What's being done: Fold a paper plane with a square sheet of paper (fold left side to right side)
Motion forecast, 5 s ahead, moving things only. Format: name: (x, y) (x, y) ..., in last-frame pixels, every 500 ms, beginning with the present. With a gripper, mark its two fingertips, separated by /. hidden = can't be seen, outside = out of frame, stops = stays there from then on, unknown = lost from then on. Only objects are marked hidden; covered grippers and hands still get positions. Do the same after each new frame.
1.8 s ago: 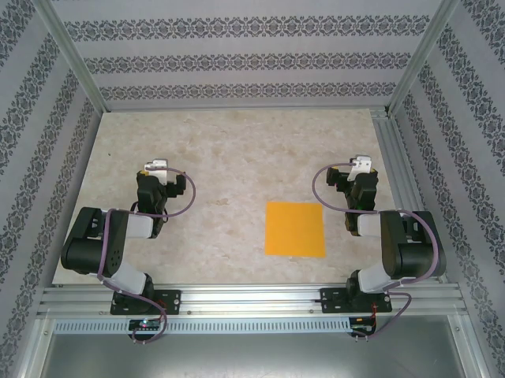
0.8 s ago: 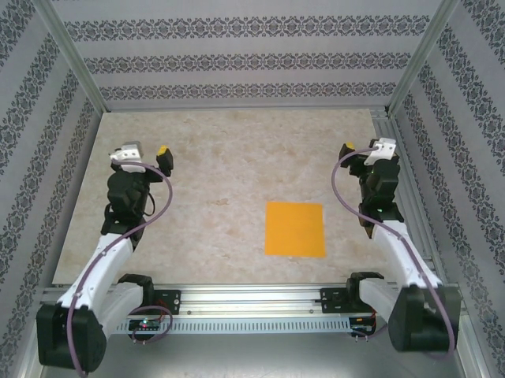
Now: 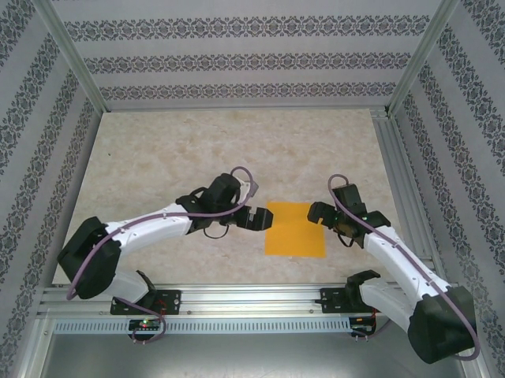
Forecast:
orange square paper: (294, 228) (294, 228) (294, 228) (292, 228) (292, 228) (292, 228) (291, 230) (289, 234) (288, 234) (287, 232) (298, 202)
robot's left gripper: (249, 217)/(271, 221) (263, 236)/(285, 238) (265, 240)/(288, 242) (267, 241)/(289, 242) (267, 241)/(289, 242) (266, 239)/(289, 241) (266, 239)/(288, 240) (265, 239)/(287, 241) (264, 239)/(287, 240) (261, 232)/(284, 233) (226, 190)/(244, 183)
robot's right gripper: (314, 213)/(339, 224) (300, 225)/(326, 233) (298, 225)/(324, 234) (288, 225)/(313, 233) (287, 223)/(313, 230) (296, 204)/(322, 209) (290, 205)/(316, 208) (282, 210)/(308, 214) (283, 220)/(304, 221) (293, 221)/(300, 223) (297, 191)/(301, 195)

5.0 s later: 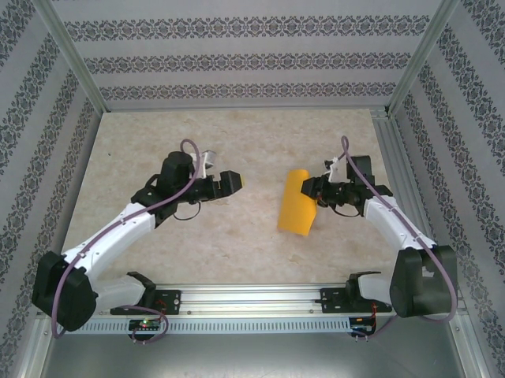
orange square paper: (298, 202) (290, 156) (287, 150) (276, 153) (269, 154) (255, 178) (234, 215) (236, 215) (239, 215) (243, 214) (245, 215)
robot's left gripper: (226, 189)/(244, 183) (237, 168)/(247, 162) (245, 155)/(252, 151) (252, 147)/(253, 151) (251, 152)/(251, 152) (240, 190)/(240, 190) (219, 214)/(220, 213) (224, 213)/(235, 210) (235, 217)/(246, 214) stops
robot's right gripper: (297, 190)/(301, 194) (298, 145)/(299, 147) (295, 147)/(295, 149) (287, 157)/(286, 156) (289, 151)/(289, 151) (301, 165)/(309, 171) (286, 199)/(298, 207) (272, 200)/(284, 207) (256, 187)/(266, 196) (247, 189)/(255, 198) (249, 192)/(249, 192)

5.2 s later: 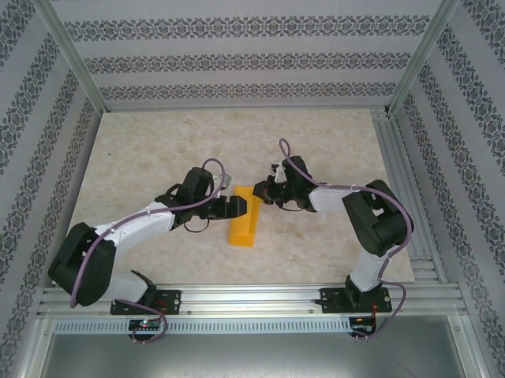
robot's left gripper: (233, 212)/(247, 210) (221, 219)/(235, 214) (224, 225)/(237, 221) stops
robot's right gripper: (250, 195)/(250, 195) (253, 199)/(253, 199) (253, 200)/(258, 204) (271, 199)/(280, 204) (273, 202)/(283, 207) (273, 202)/(282, 207) (271, 202)/(280, 207) (269, 203)/(278, 208) (261, 208)/(268, 212) (251, 210)/(255, 212) (252, 210)/(256, 212)

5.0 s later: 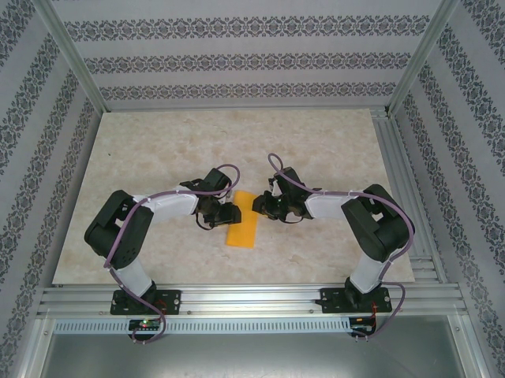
robot's right gripper: (252, 210)/(256, 212) (259, 202)/(263, 205) (261, 203)/(266, 205) (261, 203)/(266, 205) (257, 207)/(262, 210) (256, 208)/(260, 211) (256, 208)/(260, 211) (252, 209)/(256, 211) (252, 209)/(256, 211) (251, 210)/(255, 212) (252, 213)/(255, 215)

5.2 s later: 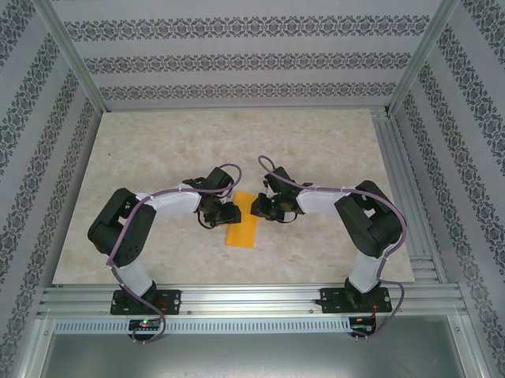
robot's left gripper: (226, 224)/(237, 222) (225, 218)/(238, 216) (234, 214)/(242, 212) (234, 219)/(240, 218) (231, 222)/(238, 221) (231, 223)/(237, 222) (231, 223)/(237, 222) (231, 223)/(237, 222) (230, 225)/(237, 224) (230, 233)/(237, 233) (237, 241)/(244, 241)
robot's right gripper: (252, 214)/(256, 216) (252, 214)/(256, 216) (252, 214)/(255, 215) (251, 214)/(255, 215) (251, 214)/(255, 215) (253, 210)/(257, 211) (244, 200)/(247, 202) (240, 203)/(243, 204) stops

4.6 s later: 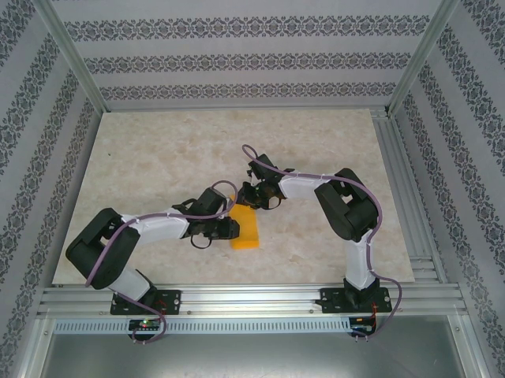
robot's left gripper: (231, 235)/(238, 234) (238, 242)/(245, 241) (242, 245)/(249, 246) (245, 252)/(252, 253) (238, 252)/(246, 253) (231, 228)/(237, 226) (240, 235)/(246, 234) (242, 235)/(247, 234) (240, 235)/(245, 234) (239, 235)/(245, 233) (245, 225)/(251, 223)
robot's right gripper: (238, 204)/(242, 205) (238, 204)/(241, 206) (238, 205)/(241, 206) (238, 205)/(241, 207) (238, 204)/(241, 205) (238, 204)/(241, 205) (238, 204)/(241, 205) (251, 187)/(258, 190) (263, 231)/(266, 232) (258, 240)/(262, 241) (259, 240)/(262, 241)

